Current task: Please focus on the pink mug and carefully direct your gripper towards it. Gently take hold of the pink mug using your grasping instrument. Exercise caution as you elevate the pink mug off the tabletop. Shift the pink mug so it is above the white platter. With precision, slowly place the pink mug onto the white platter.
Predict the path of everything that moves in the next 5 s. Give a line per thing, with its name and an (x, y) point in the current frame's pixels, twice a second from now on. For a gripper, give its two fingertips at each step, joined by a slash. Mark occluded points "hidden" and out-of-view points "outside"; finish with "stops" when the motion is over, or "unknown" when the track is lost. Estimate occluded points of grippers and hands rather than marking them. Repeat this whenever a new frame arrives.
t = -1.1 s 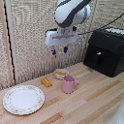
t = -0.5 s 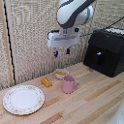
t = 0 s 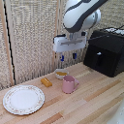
pink mug: (70, 84) (70, 84) (70, 84) (70, 84) (70, 84) (70, 83) (69, 81) (62, 75) (56, 68) (47, 67) (33, 76)
gripper: (75, 58)/(64, 60) (79, 63)/(69, 65) (82, 69)/(72, 71) (82, 76)/(72, 78) (80, 82)/(72, 85) (78, 82)/(73, 84) (75, 75)/(75, 76) (73, 62)/(73, 62) (66, 57)/(65, 57) (53, 64)/(53, 64) (38, 72)/(38, 72)

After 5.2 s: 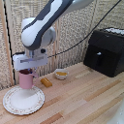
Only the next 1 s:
pink mug: (27, 79) (24, 90) (24, 93)
gripper: (33, 75)/(32, 75) (28, 87)/(28, 87) (28, 90)/(26, 90)

